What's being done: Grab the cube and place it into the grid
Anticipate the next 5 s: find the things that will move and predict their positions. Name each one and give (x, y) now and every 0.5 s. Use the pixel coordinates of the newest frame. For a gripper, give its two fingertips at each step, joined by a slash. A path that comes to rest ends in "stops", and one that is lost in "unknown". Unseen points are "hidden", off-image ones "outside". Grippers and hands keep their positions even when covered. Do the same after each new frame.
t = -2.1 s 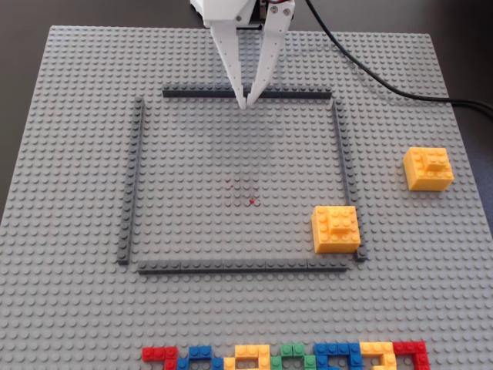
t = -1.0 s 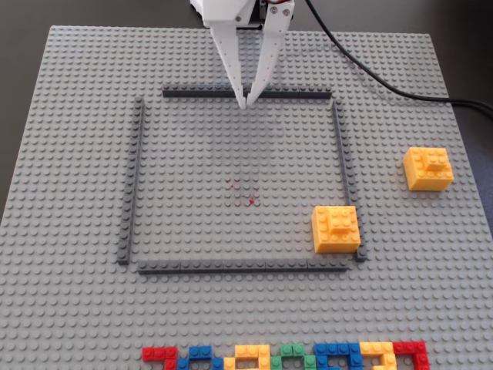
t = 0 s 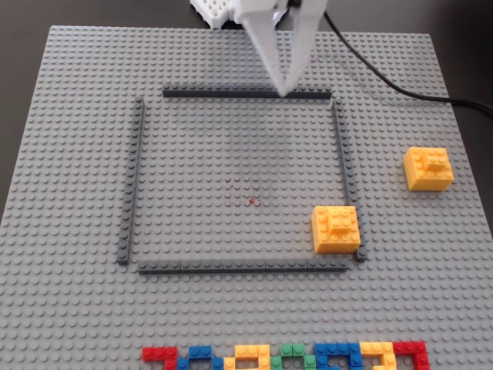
yellow brick cube: (428, 169) (428, 169) (428, 169) (428, 169) (428, 169) (428, 169) (428, 169) (428, 169) (428, 169) (427, 165) (424, 155)
white robot gripper: (282, 96)/(288, 91) (335, 61)/(341, 57) (389, 42)/(395, 38) (434, 65)/(441, 60) (448, 109)/(462, 105) (436, 135)/(466, 134) (428, 149)/(469, 148) (424, 157)/(464, 156) (422, 160)/(456, 160) (421, 157)/(448, 155) (419, 147)/(445, 144)

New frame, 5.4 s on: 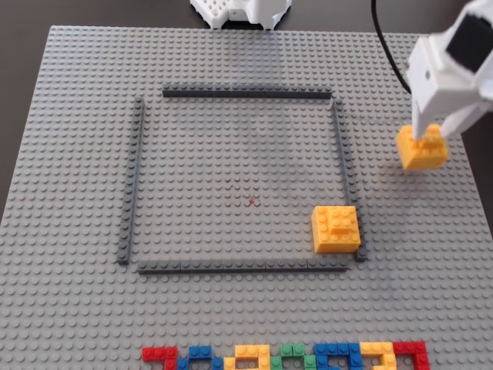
yellow brick cube: (422, 146) (440, 120) (359, 139) (307, 166) (298, 188) (296, 201) (296, 209) (297, 217) (296, 221) (294, 224) (292, 227)
white robot gripper: (418, 139)/(443, 136) (429, 108)/(461, 104) (344, 122)/(380, 121) (290, 151)/(325, 152) (283, 173)/(316, 174) (280, 187)/(313, 188) (282, 196)/(314, 197) (283, 206)/(315, 206) (281, 211)/(313, 211) (279, 215)/(311, 215) (276, 219)/(308, 219)

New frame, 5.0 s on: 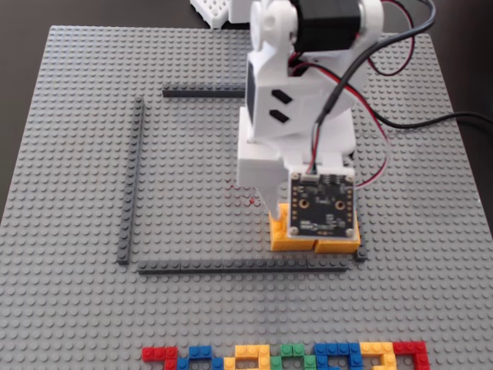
white robot gripper: (276, 219)/(308, 219) (267, 221)/(312, 220) (265, 219)/(309, 218) (273, 182)/(310, 182) (298, 100)/(319, 98) (318, 34)/(327, 31) outside outside outside (246, 99)/(253, 96) (246, 105)/(252, 102)

